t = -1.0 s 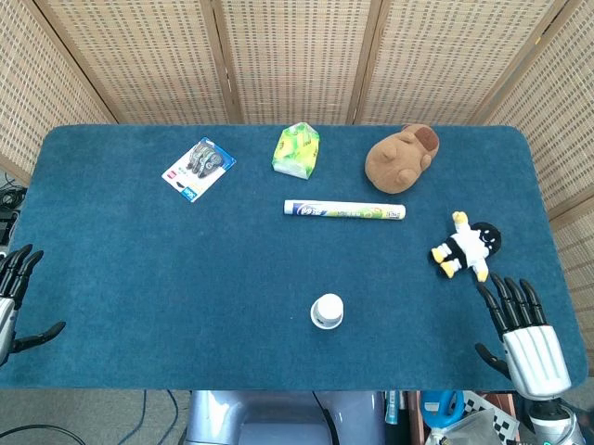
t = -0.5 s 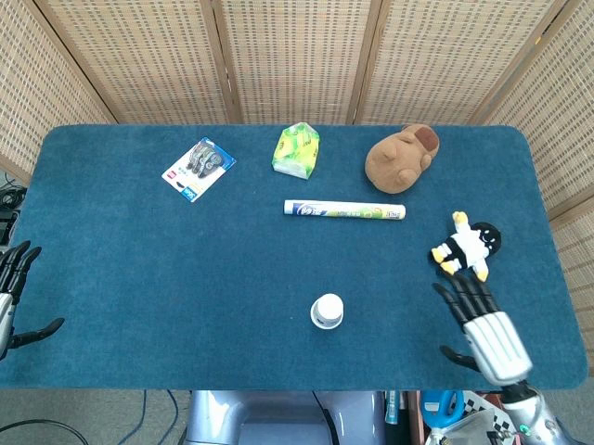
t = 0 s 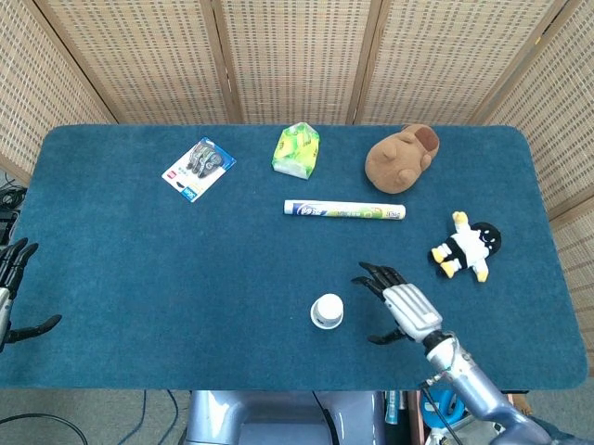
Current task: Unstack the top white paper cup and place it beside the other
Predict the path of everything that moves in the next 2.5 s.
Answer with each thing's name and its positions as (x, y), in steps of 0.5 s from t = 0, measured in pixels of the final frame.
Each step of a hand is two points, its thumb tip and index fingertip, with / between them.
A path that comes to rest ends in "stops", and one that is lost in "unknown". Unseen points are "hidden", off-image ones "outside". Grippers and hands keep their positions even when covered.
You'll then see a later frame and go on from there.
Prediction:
white paper cup: (327, 311) (327, 311) (326, 309) (324, 300) (359, 290) (376, 306)
right robot hand: (370, 338)/(353, 280) (340, 329)/(327, 287) (334, 321)/(327, 290) (332, 315)/(327, 283) (366, 306)/(363, 274) (383, 318)/(381, 289)

